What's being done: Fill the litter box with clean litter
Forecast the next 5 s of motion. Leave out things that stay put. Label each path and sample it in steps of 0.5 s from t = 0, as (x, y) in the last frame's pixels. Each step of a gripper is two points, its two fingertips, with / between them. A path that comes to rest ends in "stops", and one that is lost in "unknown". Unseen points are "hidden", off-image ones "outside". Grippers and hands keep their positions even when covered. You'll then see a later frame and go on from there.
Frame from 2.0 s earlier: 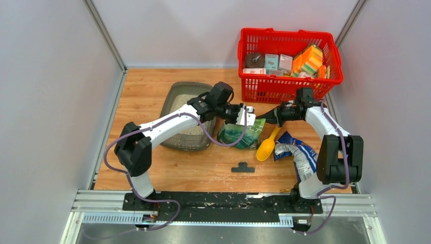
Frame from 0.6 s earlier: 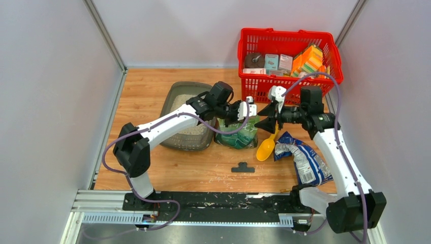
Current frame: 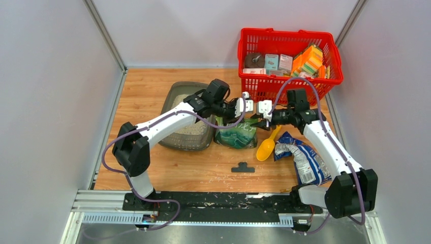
robot's left gripper: (243, 122)/(243, 122) (243, 120)/(243, 120) (242, 119)/(242, 119) (242, 120)/(242, 120) (240, 119)/(240, 119) (234, 117)/(234, 120) (221, 122)/(221, 122) (219, 118)/(219, 121) (240, 109)/(240, 115) (248, 116)/(248, 119) (247, 118)/(247, 119)
robot's right gripper: (250, 125)/(250, 118) (252, 121)/(253, 118) (261, 124)/(263, 111) (248, 124)/(249, 112) (246, 123)/(247, 117) (246, 123)/(246, 121) (246, 124)/(247, 123) (246, 121)/(246, 120) stops

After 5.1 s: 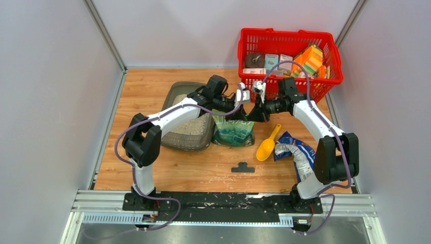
black bag clip: (243, 169) (243, 169) (243, 169) (243, 169) (242, 169) (241, 170) (250, 157) (250, 134) (245, 118) (240, 114) (237, 112)
robot's left gripper: (247, 119)/(247, 119) (250, 120)/(250, 120) (251, 117)/(251, 117) (252, 116)/(252, 116) (252, 116)/(252, 116) (252, 116)/(252, 116) (253, 108)/(255, 113) (231, 94)/(232, 107) (233, 110)/(232, 121) (234, 114)/(234, 117) (231, 114)/(231, 114)
robot's right gripper: (247, 119)/(247, 118) (264, 117)/(268, 105) (256, 167)/(255, 157) (246, 165)/(245, 158) (246, 168)/(244, 163) (245, 167)/(245, 167) (254, 155)/(254, 155) (260, 135)/(260, 135) (250, 119)/(250, 119) (245, 117)/(245, 117) (244, 117)/(250, 100)

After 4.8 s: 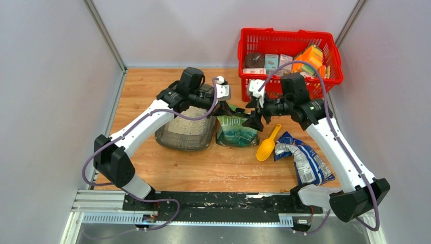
black bag clip: (238, 113) (236, 112) (235, 111) (235, 112) (247, 107) (263, 104) (265, 112) (267, 115) (271, 116) (270, 117) (268, 119)
robot's left gripper: (233, 115)/(233, 115) (231, 113)/(231, 113) (231, 113)/(231, 113) (231, 112)/(231, 114) (231, 108)/(231, 116) (236, 101)/(236, 109) (247, 116)/(246, 123) (247, 118)/(246, 122) (247, 122)/(246, 125) stops
robot's right gripper: (243, 124)/(246, 107) (241, 116)/(244, 100) (235, 114)/(236, 104) (234, 111)/(234, 109) (235, 110)/(235, 108) (264, 102)/(265, 100) (264, 109)/(264, 107) (264, 115)/(264, 113) (270, 111)/(270, 110) (269, 120)/(269, 117) (267, 120)/(267, 117)

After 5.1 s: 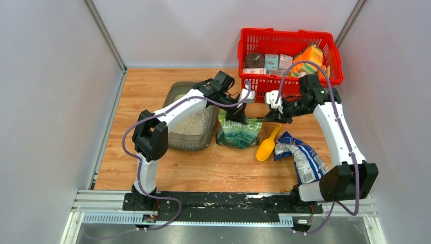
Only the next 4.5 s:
black bag clip: (267, 119) (265, 116) (261, 120) (257, 122) (254, 122) (253, 123) (250, 121) stops
robot's left gripper: (248, 125)/(248, 125) (248, 123)/(248, 123) (249, 123)/(249, 123) (246, 123)/(246, 123) (240, 120)/(239, 123) (231, 129)/(231, 129) (225, 118)/(225, 118) (224, 119)/(224, 119) (221, 117)/(221, 118) (192, 102)/(200, 114)
robot's right gripper: (267, 120)/(267, 117) (264, 116)/(264, 113) (260, 118)/(260, 116) (256, 119)/(256, 118) (252, 121)/(252, 120) (251, 122)/(251, 120) (249, 119)/(249, 117) (248, 120)/(248, 118) (250, 124)/(251, 114) (266, 93)/(285, 86)

